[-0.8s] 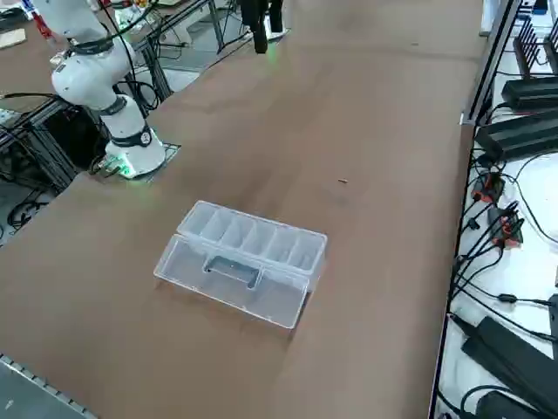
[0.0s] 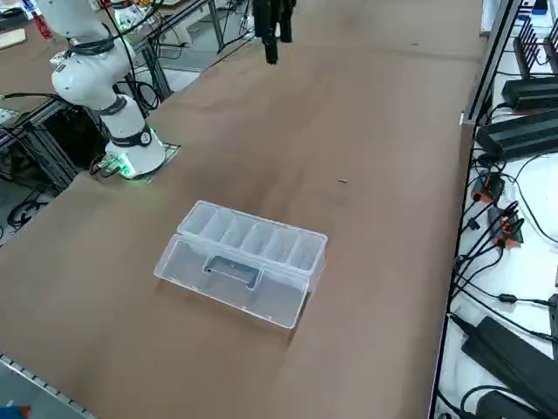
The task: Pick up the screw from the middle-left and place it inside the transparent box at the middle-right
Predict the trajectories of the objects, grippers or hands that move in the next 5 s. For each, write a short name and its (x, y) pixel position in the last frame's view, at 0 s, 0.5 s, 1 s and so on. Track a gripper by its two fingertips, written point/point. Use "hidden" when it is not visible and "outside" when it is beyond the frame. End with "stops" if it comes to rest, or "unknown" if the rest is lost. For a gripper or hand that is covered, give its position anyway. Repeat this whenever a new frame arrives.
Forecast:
small screw: (343, 181) (343, 181) (343, 181) (343, 181) (343, 181) (343, 181) (343, 181) (343, 181) (336, 182) (322, 186) (309, 189)
black robot gripper: (272, 63)/(286, 42) (299, 99)/(311, 78) (326, 136)/(335, 115) (353, 172)/(360, 151) (349, 181)/(355, 163) (346, 186)/(352, 170) (345, 186)/(349, 174) (343, 187)/(347, 178) (336, 189)/(339, 181) (323, 192)/(325, 185) (310, 196)/(312, 188)

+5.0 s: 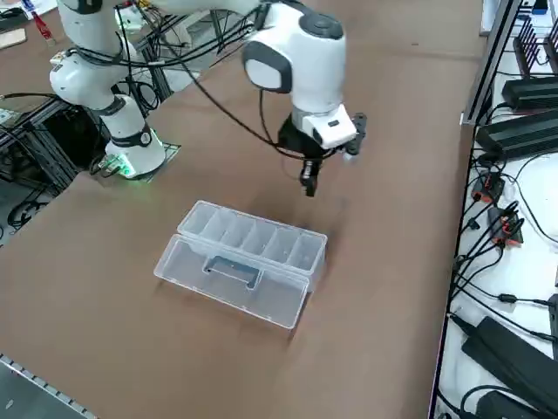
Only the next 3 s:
black robot gripper: (310, 196)/(312, 188) (283, 216)/(286, 209) (268, 232)/(272, 223) (265, 241)/(269, 232) (268, 214)/(274, 202) (275, 153)/(286, 133) (280, 107)/(296, 81)

